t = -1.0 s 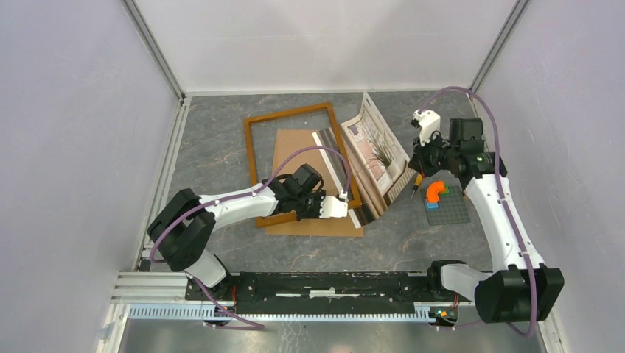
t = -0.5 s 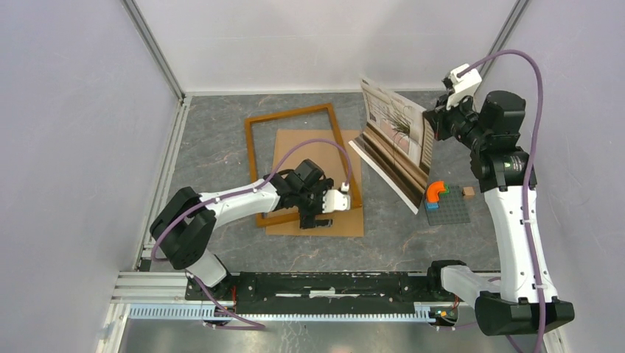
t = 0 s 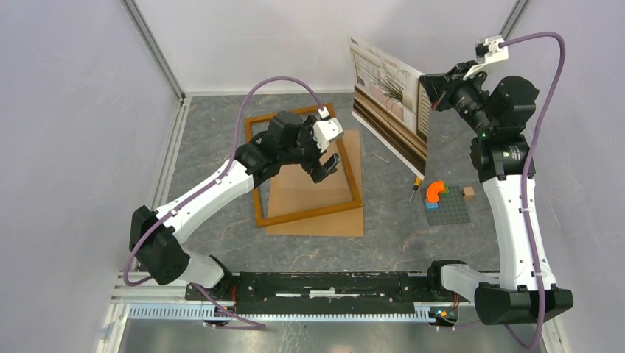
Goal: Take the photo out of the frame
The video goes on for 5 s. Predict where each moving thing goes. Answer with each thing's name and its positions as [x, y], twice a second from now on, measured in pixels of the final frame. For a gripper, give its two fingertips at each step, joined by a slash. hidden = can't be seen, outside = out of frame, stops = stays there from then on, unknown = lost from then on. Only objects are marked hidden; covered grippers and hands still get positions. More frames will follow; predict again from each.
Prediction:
photo print of a potted plant: [390, 102] [365, 111] [335, 147] [305, 183] [311, 187] [312, 186] [316, 185] [321, 183] [323, 171] [316, 162] [309, 162]
robot's left gripper: [321, 144]/[336, 169] [286, 129]/[308, 138] [251, 134]/[274, 134] [244, 143]/[267, 141] [236, 168]/[260, 166] [238, 167]/[261, 165] [237, 165]/[260, 163] [237, 165]/[260, 163] [236, 166]/[260, 164] [230, 169]/[253, 165] [234, 156]/[255, 151]
robot's right gripper: [423, 75]/[423, 75] [382, 69]/[382, 69] [339, 40]/[339, 40] [347, 149]/[347, 149] [370, 167]/[377, 169] [366, 148]/[378, 135] [352, 178]/[359, 165] [355, 174]/[355, 173] [372, 162]/[372, 162] [347, 164]/[347, 164] [348, 174]/[361, 175]

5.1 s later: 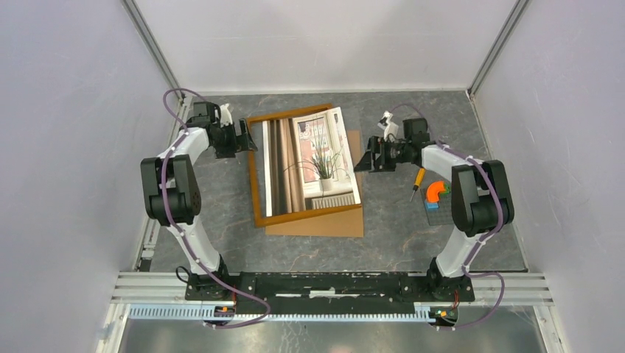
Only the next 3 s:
photo print of a potted plant: [308, 162] [308, 162] [316, 170] stops
brown wooden picture frame: [299, 164] [300, 164] [316, 171] stops
robot's left gripper: [236, 155]/[257, 149] [246, 148]/[265, 144] [271, 146]/[289, 145] [267, 148]/[285, 147] [269, 169]/[282, 191] [277, 195]/[284, 221] [245, 178]/[267, 191]
robot's right gripper: [355, 169]/[368, 170] [364, 161]/[379, 162] [354, 164]/[366, 165] [354, 166]/[365, 167] [366, 167]/[380, 165] [373, 177]/[388, 170] [381, 192]/[399, 180]

